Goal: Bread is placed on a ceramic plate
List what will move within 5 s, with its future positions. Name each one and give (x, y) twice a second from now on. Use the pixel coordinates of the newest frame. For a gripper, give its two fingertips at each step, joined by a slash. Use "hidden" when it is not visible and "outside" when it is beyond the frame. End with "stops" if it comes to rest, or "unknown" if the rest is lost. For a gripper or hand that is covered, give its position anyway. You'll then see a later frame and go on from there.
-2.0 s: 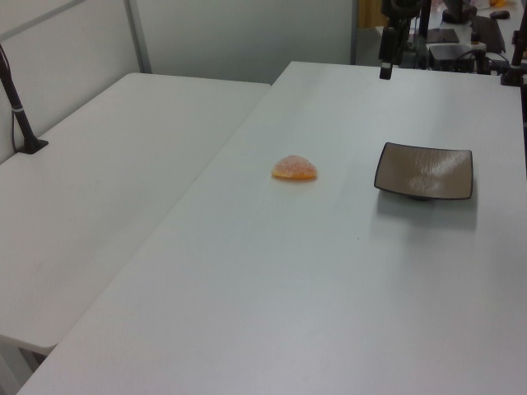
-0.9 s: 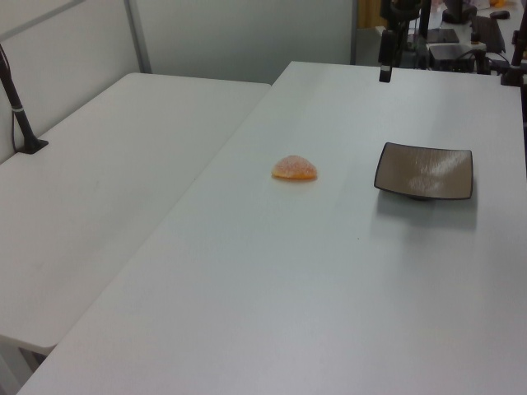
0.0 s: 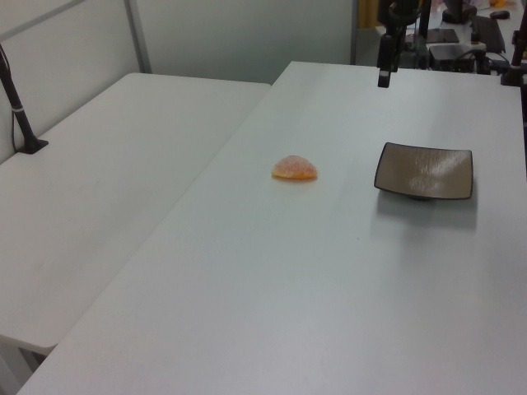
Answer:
sugared bread roll: (294, 168) (294, 168) (294, 168) (294, 168) (294, 168) (294, 168) (294, 168) (294, 168) (294, 168) (293, 169) (292, 147)
gripper: (391, 73)/(383, 87) (385, 81)/(377, 96) (378, 86)/(370, 101) (346, 85)/(335, 99) (313, 96)/(301, 110) (302, 115)/(291, 130) (298, 137)/(288, 154) (299, 152)/(290, 171) (297, 161)/(290, 179) (295, 168)/(291, 177) (291, 151)/(289, 157)

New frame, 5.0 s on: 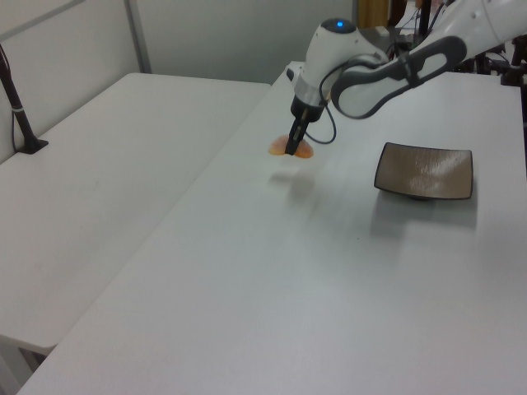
sugared bread roll: (291, 146) (321, 108) (366, 86) (409, 101) (420, 129) (420, 155) (419, 165) (419, 171) stops
gripper: (291, 151)/(289, 156) (319, 109)/(316, 114) (368, 87)/(366, 92) (410, 107)/(410, 112) (420, 134)/(421, 139) (419, 159)/(420, 165) (418, 173)/(418, 180) (419, 171)/(420, 183) (419, 163)/(421, 185) (407, 135)/(404, 156) (399, 76)/(392, 94)

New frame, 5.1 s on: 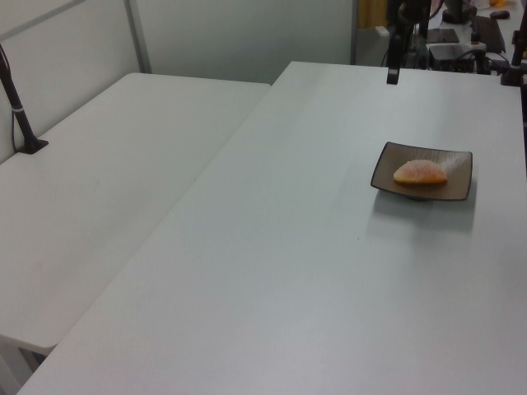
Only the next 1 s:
gripper: (400, 67)/(392, 84) (404, 45)/(396, 58) (388, 49)/(380, 61)

